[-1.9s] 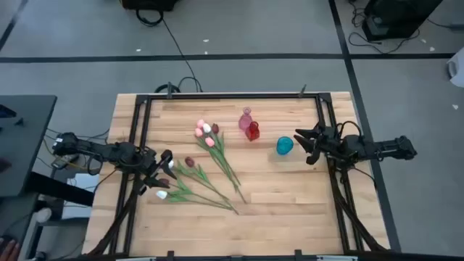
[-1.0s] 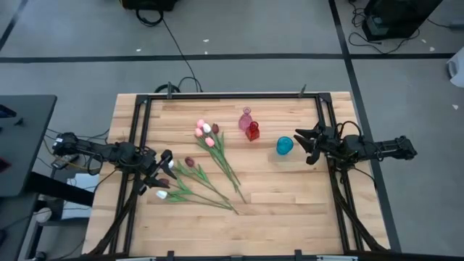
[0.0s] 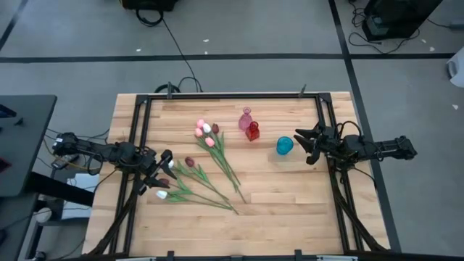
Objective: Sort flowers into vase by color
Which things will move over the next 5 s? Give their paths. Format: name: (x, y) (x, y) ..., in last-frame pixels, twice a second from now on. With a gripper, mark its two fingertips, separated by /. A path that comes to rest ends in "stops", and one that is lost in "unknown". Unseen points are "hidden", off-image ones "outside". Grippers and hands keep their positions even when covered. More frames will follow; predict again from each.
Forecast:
pink tulip: (224, 167) (224, 167) (224, 167) (224, 167) (224, 167) (224, 167) (224, 167) (223, 165) (222, 162) (220, 158) (225, 142)
robot's left gripper: (176, 180)/(169, 189) (168, 169)/(160, 178) (165, 161)/(158, 171) (180, 141)/(180, 150) (204, 152)/(207, 158) (220, 166)/(226, 170) (223, 167)/(230, 170) (222, 164)/(230, 165) (224, 163)/(225, 163) (217, 157)/(218, 157) (218, 147)/(218, 148)
robot's right gripper: (294, 136)/(295, 131) (294, 136)/(295, 131) (296, 134)/(297, 128) (296, 134)/(296, 129) (286, 136)/(288, 130) (282, 136)/(284, 130) (281, 138)/(283, 131) (280, 138)/(282, 131) (276, 139)/(278, 132) (275, 139)/(278, 132) (274, 136)/(276, 128)

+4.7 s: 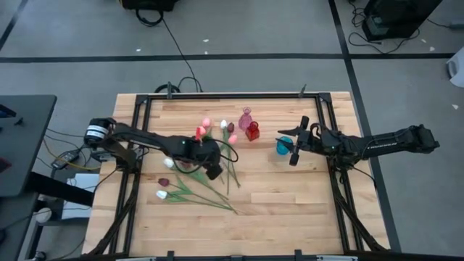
pink tulip: (220, 157) (228, 131) (237, 106) (246, 81) (247, 78) (249, 82) (248, 93) (244, 99) stops
robot's left gripper: (211, 158)/(212, 159) (229, 134)/(229, 135) (245, 100)/(245, 100) (247, 85)/(248, 86) (249, 82)/(249, 82) (250, 83)/(250, 84) (251, 95)/(251, 97) (241, 101)/(243, 108) (233, 102)/(235, 109) (211, 135)/(216, 138) (215, 157)/(221, 157)
robot's right gripper: (276, 138)/(278, 131) (272, 138)/(273, 131) (271, 130)/(273, 123) (272, 126)/(274, 120) (272, 123)/(274, 117) (272, 121)/(275, 115) (272, 121)/(275, 115) (272, 121)/(275, 115) (273, 120)/(276, 114) (272, 125)/(274, 118) (268, 130)/(270, 124)

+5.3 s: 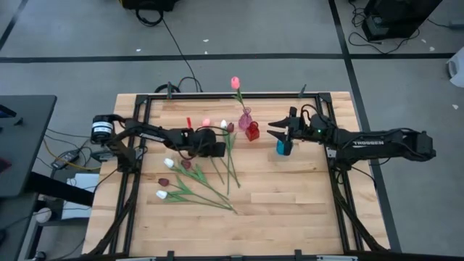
robot's left gripper: (215, 153)/(221, 153) (215, 150)/(219, 151) (215, 151)/(215, 151) (216, 152)/(222, 152) (216, 151)/(223, 149) (217, 148)/(218, 148) (210, 150)/(211, 150) (199, 149)/(205, 151) (205, 152)/(212, 154) (205, 150)/(208, 151) (205, 148)/(206, 148)

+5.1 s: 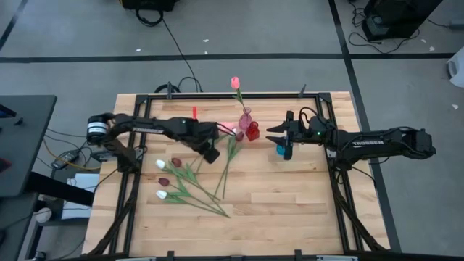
pink tulip: (211, 144) (232, 134) (246, 114) (250, 104) (249, 106) (249, 109) stops
robot's left gripper: (206, 150)/(207, 151) (237, 142)/(238, 143) (252, 105)/(252, 106) (253, 89)/(254, 90) (255, 92)/(255, 92) (250, 104)/(252, 107) (241, 111)/(245, 119) (210, 139)/(216, 145) (208, 144)/(212, 147) (209, 146)/(210, 148) (214, 146)/(214, 146)
robot's right gripper: (266, 137)/(266, 130) (272, 129)/(274, 122) (280, 127)/(281, 120) stops

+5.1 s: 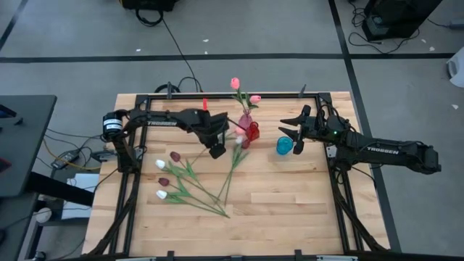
pink tulip: (218, 142) (228, 136) (245, 137) (254, 150) (252, 159) (252, 159) (252, 160) (252, 157) (253, 152) (245, 135) (241, 109)
dark red tulip: (195, 179) (198, 174) (203, 172) stops
robot's left gripper: (213, 144)/(213, 144) (218, 135)/(218, 135) (239, 136)/(239, 136) (245, 138)/(245, 138) (249, 146)/(250, 152) (246, 151)/(246, 158) (244, 153)/(243, 159) (244, 155)/(244, 156) (242, 152)/(242, 153) (239, 139)/(239, 139) (239, 111)/(239, 111)

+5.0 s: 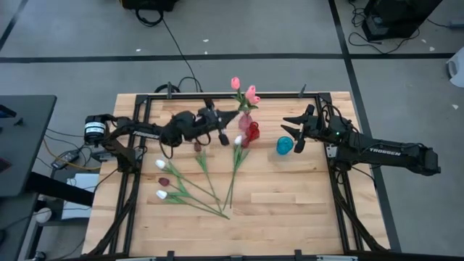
pink tulip: (241, 109) (251, 101) (254, 99) (254, 97) (252, 100) (250, 103) stops
white tulip: (186, 179) (186, 179) (186, 179) (186, 179) (186, 179) (186, 179) (186, 179) (186, 179) (186, 179) (182, 177) (176, 173)
robot's left gripper: (239, 111)/(239, 111) (252, 103)/(252, 103) (252, 103)/(253, 104) (249, 103)/(250, 104) (247, 108)/(248, 109) (244, 111)/(245, 114) (241, 113)/(244, 120) (234, 154)/(237, 161) (231, 162)/(235, 166) (234, 163)/(238, 166) (235, 163)/(235, 163)

